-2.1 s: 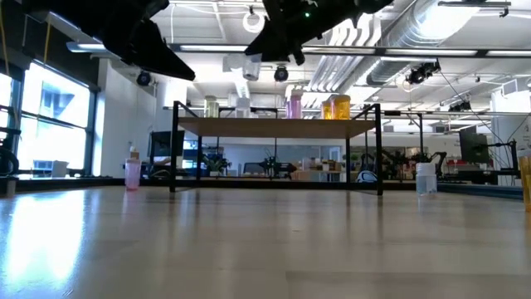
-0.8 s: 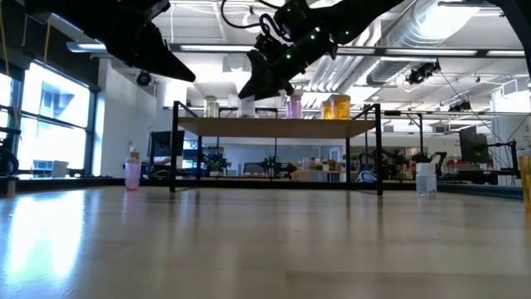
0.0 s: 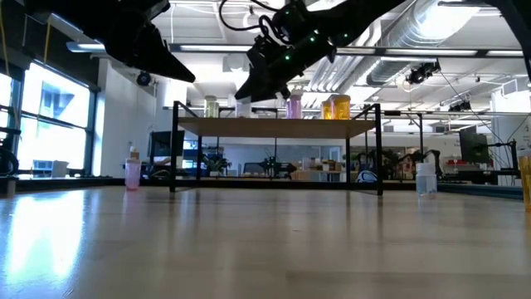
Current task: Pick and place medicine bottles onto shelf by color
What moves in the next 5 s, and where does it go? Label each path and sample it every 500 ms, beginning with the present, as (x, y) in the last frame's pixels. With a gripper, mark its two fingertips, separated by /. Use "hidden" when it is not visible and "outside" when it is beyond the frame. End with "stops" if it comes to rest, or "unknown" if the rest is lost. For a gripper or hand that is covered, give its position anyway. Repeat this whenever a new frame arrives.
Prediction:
robot's left gripper: (195, 79)/(194, 79) (194, 80)/(193, 80) (193, 82)/(192, 82) (193, 82)/(192, 82) (192, 84)/(191, 83) (192, 84)/(192, 83) (191, 85)/(192, 83) (191, 88)/(193, 87) stops
robot's right gripper: (236, 97)/(241, 101) (236, 100)/(242, 103) (234, 97)/(243, 101) (250, 61)/(257, 68) (281, 61)/(285, 70) (323, 87)/(327, 97) (388, 86)/(395, 100) (445, 71)/(454, 87) (502, 86)/(510, 96) (525, 86)/outside (523, 87)/outside

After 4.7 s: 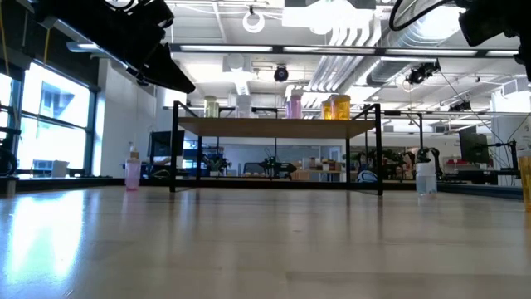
large amber pill bottle: (529, 180) (529, 180) (529, 180) (529, 180) (529, 180) (470, 127) (401, 69) (368, 52) (354, 67) (349, 93) (349, 100)
robot's right gripper: outside (521, 105)/outside (529, 140)/outside outside outside (504, 130)/(513, 139) (391, 53)/(402, 68) (363, 38)/(375, 49) (349, 62)/(361, 68) (343, 87)/(354, 92) (343, 94)/(355, 98)

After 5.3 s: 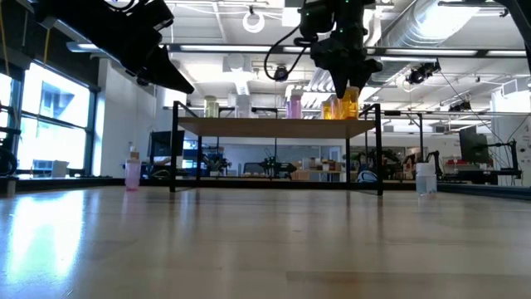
robot's right gripper: (343, 99)/(354, 102) (342, 100)/(355, 103) (338, 99)/(354, 103) (339, 96)/(354, 100) (340, 84)/(355, 89) (348, 84)/(363, 84) (317, 84)/(330, 85) (317, 99)/(330, 99) (322, 101)/(335, 100) (321, 108)/(334, 107) (325, 109)/(338, 106)

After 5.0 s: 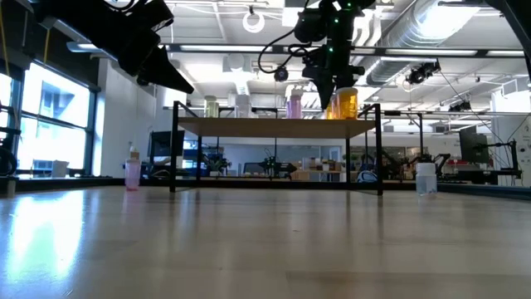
pink bottle with white cap: (133, 174) (133, 174) (133, 174) (133, 174) (133, 174) (133, 174) (133, 174) (131, 174) (130, 174) (130, 171) (146, 138)
robot's left gripper: (191, 91)/(193, 92) (189, 92)/(191, 94) (165, 95)/(167, 99) (131, 112)/(136, 117) (118, 132)/(132, 134) (109, 144)/(126, 145) (119, 149)/(136, 151) (121, 163)/(138, 166) (126, 166)/(139, 168) (128, 166)/(137, 168) (132, 140)/(141, 141)
robot's right gripper: (325, 109)/(338, 106) (319, 87)/(330, 86) (332, 69)/(341, 68) (352, 72)/(362, 72) (360, 80)/(370, 80) stops

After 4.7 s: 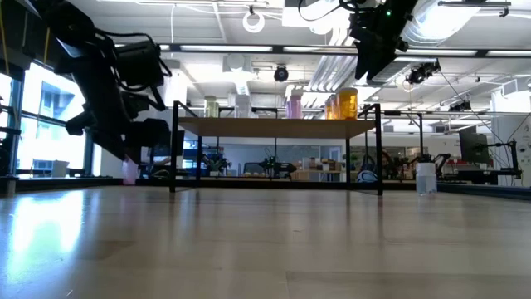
pink bottle with white cap: (130, 169) (153, 122) (176, 75) (199, 27) (225, 38) (248, 42) (260, 40) (261, 39) (261, 39) (262, 35) (264, 17)
robot's left gripper: (128, 161)/(137, 163) (140, 118)/(149, 118) (162, 63)/(169, 62) (198, 24)/(202, 19) (224, 41)/(226, 36) (248, 33)/(250, 25) (259, 35)/(261, 27) (261, 31)/(264, 24) (261, 30)/(264, 23) (260, 32)/(265, 21) (248, 18)/(252, 5)
robot's right gripper: (358, 80)/(368, 80) (357, 79)/(368, 80) (353, 77)/(363, 81) (340, 61)/(348, 71) (314, 53)/(318, 65) (288, 28)/(287, 46) (260, 36)/(261, 55) (259, 41)/(260, 55) (259, 45)/(260, 52) (259, 51)/(261, 57) (261, 24)/(262, 31)

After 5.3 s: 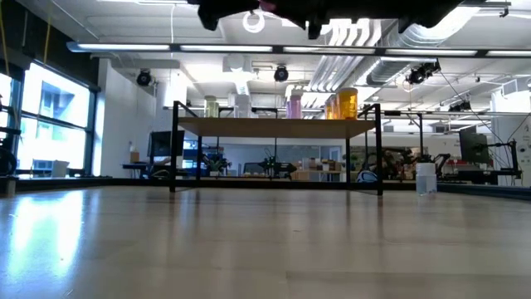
pink bottle with white cap: (264, 0) (264, 0) hidden hidden hidden hidden (256, 23) (263, 33) (272, 46) (278, 52) (279, 50)
robot's left gripper: (259, 4)/outside outside outside outside outside outside (260, 19)/(261, 15) (261, 47)/(263, 42) (276, 58)/(278, 54) (281, 48)/(283, 44) (281, 47)/(283, 43)
robot's right gripper: outside/(261, 3) outside outside outside outside (259, 1)/(263, 15) (290, 23)/(294, 36) outside (276, 18)/(276, 31) (276, 29)/(276, 42) (276, 32)/(277, 40)

